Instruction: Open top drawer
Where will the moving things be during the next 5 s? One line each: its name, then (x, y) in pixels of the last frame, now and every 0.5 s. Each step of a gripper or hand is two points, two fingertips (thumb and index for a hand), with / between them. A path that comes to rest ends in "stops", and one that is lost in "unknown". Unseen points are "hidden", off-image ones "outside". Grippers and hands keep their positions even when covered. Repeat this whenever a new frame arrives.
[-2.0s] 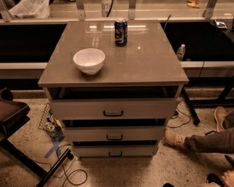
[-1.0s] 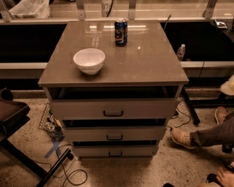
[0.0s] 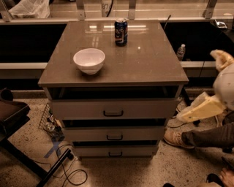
robot gripper: (178, 117)/(211, 53) (173, 131)/(199, 69) (170, 135)/(193, 76) (163, 140)/(179, 86) (156, 145)/(165, 95) (150, 140)/(158, 94) (146, 136)/(152, 92) (143, 131)/(149, 95) (141, 119)/(147, 96) (142, 115)/(147, 97) (142, 114)/(147, 97)
human hand: (220, 177)/(223, 169) (225, 176)/(228, 172) (225, 174)/(229, 169) (222, 175)/(225, 169) (219, 177)/(222, 169) (225, 178)/(228, 174) (226, 177)/(230, 173) (219, 178)/(223, 169) (220, 179)/(224, 171) (227, 185)/(230, 179) outside

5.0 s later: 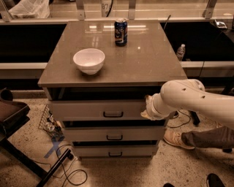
grey top drawer: (114, 103) (113, 105) (113, 106) (113, 107) (113, 108) stops
robot gripper: (142, 114)/(147, 97) (142, 115)/(146, 99) (142, 116)/(146, 101) (143, 116)/(146, 103) (143, 117)/(146, 104) (144, 118)/(145, 106) (144, 119)/(145, 107) (144, 119)/(145, 107) (144, 119)/(145, 107) (143, 121)/(145, 107) (143, 129)/(145, 107)

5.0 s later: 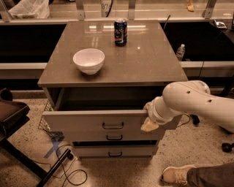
grey top drawer: (113, 110) (113, 110) (113, 109) (113, 110) (114, 114) (113, 116) (113, 118) (113, 122) (113, 124) stops
robot gripper: (143, 129)/(145, 107) (143, 129)/(145, 106) (143, 129)/(145, 106) (144, 129)/(146, 108) (147, 127)/(147, 116) (147, 130)/(147, 119) (148, 134)/(149, 123) (149, 141)/(150, 130) (151, 147)/(151, 135) (151, 147)/(151, 135) (152, 153)/(152, 130)

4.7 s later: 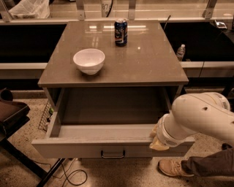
robot gripper: (151, 147)/(151, 135) (152, 156)/(153, 128) (155, 168)/(156, 117) (155, 164)/(157, 109) (152, 142)/(154, 90) (151, 113)/(152, 72) (158, 104)/(160, 81) (163, 110)/(164, 100) (158, 118)/(159, 111) (154, 122)/(154, 117) (154, 127)/(154, 123)

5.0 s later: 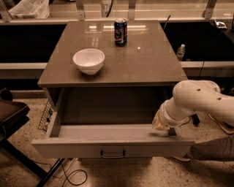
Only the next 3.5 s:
grey top drawer: (113, 124) (113, 127) (113, 131) (113, 136) (113, 139) stops
robot gripper: (154, 127)/(154, 123) (149, 137)/(150, 132) (145, 147)/(145, 142) (144, 151)/(144, 145) (141, 159)/(141, 153) (141, 159)/(141, 153) (141, 159)/(141, 153) (142, 163)/(141, 141)

